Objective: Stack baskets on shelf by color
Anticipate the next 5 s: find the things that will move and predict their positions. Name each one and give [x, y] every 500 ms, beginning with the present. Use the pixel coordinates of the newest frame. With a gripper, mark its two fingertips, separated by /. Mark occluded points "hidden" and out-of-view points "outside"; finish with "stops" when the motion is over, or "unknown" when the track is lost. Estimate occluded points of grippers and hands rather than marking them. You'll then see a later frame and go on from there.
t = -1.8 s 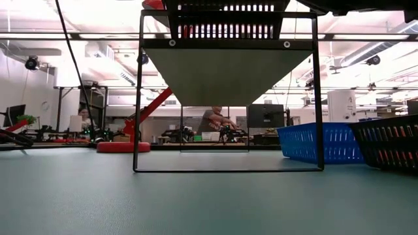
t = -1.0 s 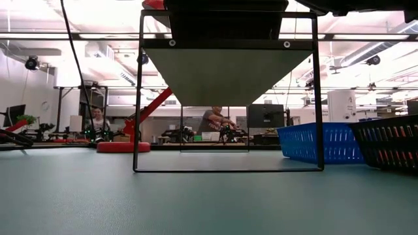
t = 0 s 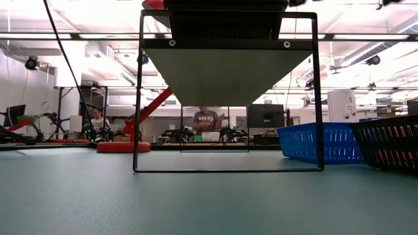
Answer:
black slotted basket: [225, 12] [225, 12] [225, 12] [225, 12] [226, 10] [226, 2] [225, 2] [225, 6] [226, 11] [228, 15] [230, 19]

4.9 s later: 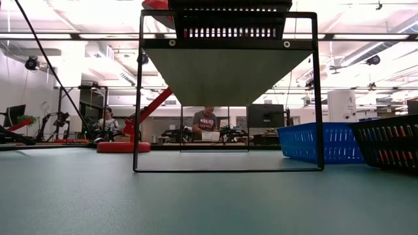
robot's left gripper: outside outside outside [165, 20]/[162, 19] [171, 19]/[168, 17] [164, 19]/[161, 17] [152, 22]/[148, 20] outside outside stops
robot's right gripper: outside outside [281, 31]/[281, 31] [278, 37]/[278, 37] [267, 38]/[267, 38] [265, 36]/[265, 36] [273, 34]/[273, 34] [296, 41]/[296, 41] [325, 80]/[324, 80] [351, 102]/[355, 102] [365, 122]/[372, 121]

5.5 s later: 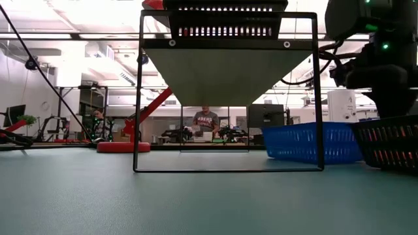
orange slotted basket: [388, 144] [353, 89] [287, 41] [234, 33] [216, 38] hidden hidden hidden hidden hidden hidden
robot's right gripper: [369, 125]/[369, 125] [338, 77]/[338, 76] [286, 27]/[286, 27] [250, 19]/[250, 19] [220, 36]/[220, 36] [217, 57]/[217, 57] [216, 55]/[216, 56] [209, 25]/[208, 26] outside outside outside

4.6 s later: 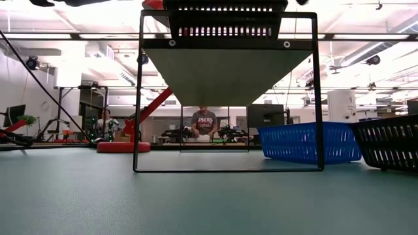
black slotted basket: [397, 144] [397, 144] [397, 144] [397, 144] [397, 144] [397, 144] [397, 144] [397, 144] [382, 142] [362, 107] [346, 48]
shelf with black metal frame: [227, 88] [227, 88] [227, 88] [227, 88] [227, 88] [227, 88] [227, 88] [227, 88] [222, 88] [218, 88] [216, 88]
robot's right gripper: outside outside outside outside outside [399, 11]/[401, 30] [402, 33]/[413, 46] [413, 106]/outside [393, 120]/[395, 119] [416, 70]/[416, 70] outside

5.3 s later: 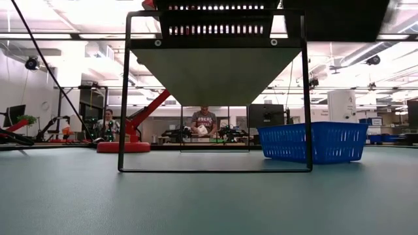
black slotted basket: [336, 13] [297, 1] hidden hidden [219, 4] [217, 7] [216, 11] stops
robot's right gripper: outside outside outside outside outside outside outside outside outside [292, 5]/[292, 5] [286, 37]/[286, 37]

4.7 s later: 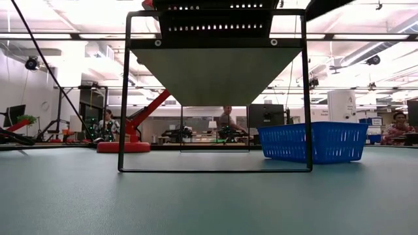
robot's left gripper: outside outside outside outside outside outside [141, 29]/[138, 26] [156, 30]/[155, 27] [161, 40]/[161, 37] [140, 1]/outside [146, 4]/outside
robot's right gripper: [290, 20]/[290, 21] [285, 36]/[285, 36] [273, 34]/[273, 34] [263, 29]/[263, 29] [257, 33]/[257, 33] [292, 42]/[292, 42] [299, 63]/[299, 63] [292, 57]/[292, 57] [292, 57]/[292, 57] [301, 62]/[301, 62] [270, 37]/[270, 37]

